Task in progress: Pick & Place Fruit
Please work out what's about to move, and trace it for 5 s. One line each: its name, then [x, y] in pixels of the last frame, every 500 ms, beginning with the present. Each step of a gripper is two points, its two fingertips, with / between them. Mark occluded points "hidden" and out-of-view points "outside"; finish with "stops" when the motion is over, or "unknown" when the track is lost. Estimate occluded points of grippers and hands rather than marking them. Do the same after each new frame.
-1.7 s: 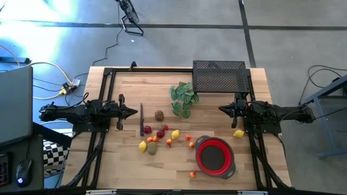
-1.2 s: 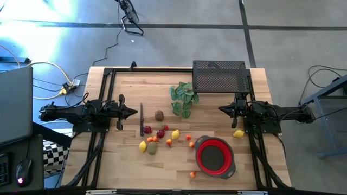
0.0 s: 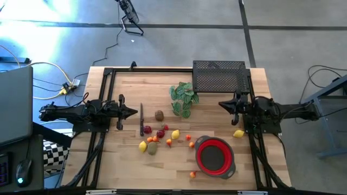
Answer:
robot's right gripper: [218, 103]/[218, 103] [213, 103]/[213, 103] [214, 104]/[214, 104] [218, 113]/[218, 113] [222, 125]/[222, 125] [220, 125]/[221, 122] [219, 128]/[223, 120] [219, 132]/[223, 124] [219, 139]/[223, 131] [221, 145]/[224, 137] [224, 149]/[227, 142]

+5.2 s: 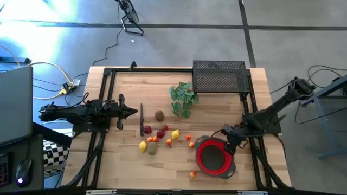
red and grey colander: [215, 157] [215, 157] [215, 157] [216, 158] [216, 160] [214, 160] [212, 158] [210, 154] [201, 131] [207, 105] [205, 77]
robot's right gripper: [225, 150]/[228, 143] [225, 150]/[228, 143] [225, 149]/[228, 145] [226, 148]/[227, 146] [224, 148]/[224, 148] [223, 148]/[224, 148] [222, 148]/[222, 148] [219, 143]/[220, 143] [214, 124]/[214, 123] [222, 98]/[223, 98] [222, 74]/[222, 74]

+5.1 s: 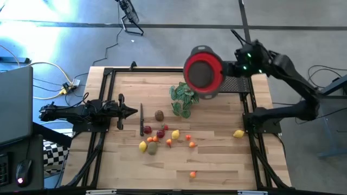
red and grey colander: [204, 72] [207, 68] [212, 67] [213, 67] [214, 67] [216, 68] [218, 68] [219, 68] stops
robot's right gripper: [220, 71]/[221, 71] [222, 67]/[223, 67] [228, 67]/[228, 67] [232, 65]/[232, 65] [229, 68]/[230, 68] [231, 69]/[231, 69] [233, 69]/[234, 69] [232, 68]/[236, 69] [233, 66]/[236, 67] [231, 67]/[233, 68] [236, 64]/[239, 64]

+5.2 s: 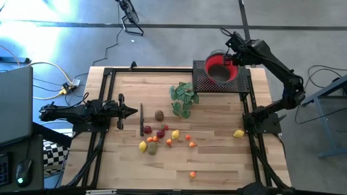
red and grey colander: [222, 68] [222, 68] [222, 68] [222, 68] [222, 68] [222, 68] [225, 68] [229, 67] [230, 67] stops
robot's right gripper: [237, 61]/[240, 61] [223, 58]/[226, 57] [209, 63]/[209, 63] [191, 68]/[191, 68] [187, 64]/[187, 64] [194, 63]/[194, 63] [201, 65]/[201, 65] [209, 69]/[210, 69] [213, 71]/[213, 71] [217, 73]/[217, 73] [201, 80]/[201, 80]

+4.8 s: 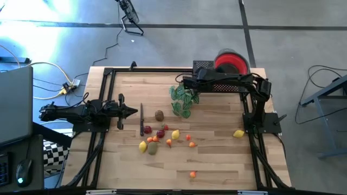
robot's right gripper: [212, 76]/[212, 76] [182, 83]/[182, 83] [164, 81]/[164, 81] [162, 82]/[162, 82] [163, 100]/[163, 100] [166, 112]/[166, 112] [167, 117]/[167, 117] [174, 131]/[174, 131] [177, 133]/[177, 133] [189, 135]/[189, 135] [189, 135]/[189, 135]

